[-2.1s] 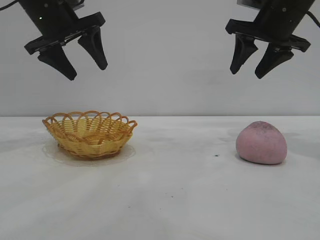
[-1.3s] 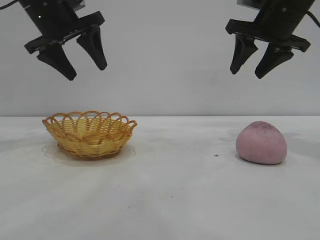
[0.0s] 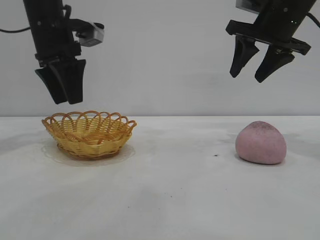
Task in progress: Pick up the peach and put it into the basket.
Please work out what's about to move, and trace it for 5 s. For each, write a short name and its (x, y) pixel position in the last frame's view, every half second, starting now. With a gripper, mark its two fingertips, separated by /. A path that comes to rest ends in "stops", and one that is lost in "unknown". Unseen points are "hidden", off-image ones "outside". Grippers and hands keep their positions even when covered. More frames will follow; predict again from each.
yellow wicker basket: (90, 135) (90, 133) (91, 131) (104, 122) (124, 101) (145, 103) (162, 124) (164, 137) (162, 140) stops
left gripper: (61, 103)/(76, 103) (66, 113)/(78, 114) (72, 122)/(80, 124) (78, 113)/(83, 114) (83, 92)/(90, 90) (94, 106)/(100, 96) (108, 126)/(118, 114) (105, 131)/(124, 120) (74, 136)/(120, 113) (24, 65)/(30, 64) outside
right gripper: (233, 76)/(258, 82) (233, 77)/(258, 82) (233, 77)/(258, 82) (233, 77)/(259, 82) (233, 77)/(259, 82) (233, 77)/(258, 82) (233, 77)/(258, 82) (233, 77)/(259, 82) (235, 71)/(264, 79) (242, 72)/(273, 83) (242, 72)/(273, 83)

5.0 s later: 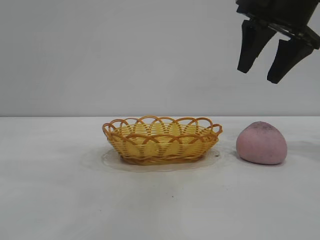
pink peach: (262, 143) (262, 143) (262, 143) (262, 143) (262, 143) (262, 143) (262, 143) (262, 143) (262, 143) (262, 144) (257, 122)
right gripper: (242, 72)/(273, 83) (242, 72)/(272, 82) (242, 71)/(271, 82) (242, 72)/(271, 82) (242, 72)/(271, 82) (243, 72)/(273, 82) (251, 74)/(281, 84) (255, 77)/(280, 84) (250, 97)/(271, 100) (256, 128)/(272, 127) (256, 115)/(266, 110)

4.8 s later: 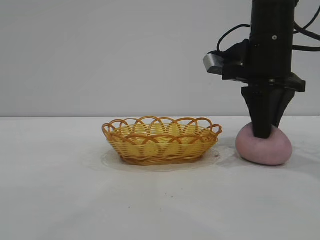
pink peach: (263, 144) (250, 98) (207, 86) (172, 106) (164, 121) (161, 129) (159, 134) stops
right gripper: (262, 137)/(273, 132) (250, 90)/(260, 86) (208, 77)/(217, 72) (173, 97)/(182, 93) (184, 101)/(197, 97) (211, 88)/(229, 86) (249, 78)/(275, 79) outside outside outside outside

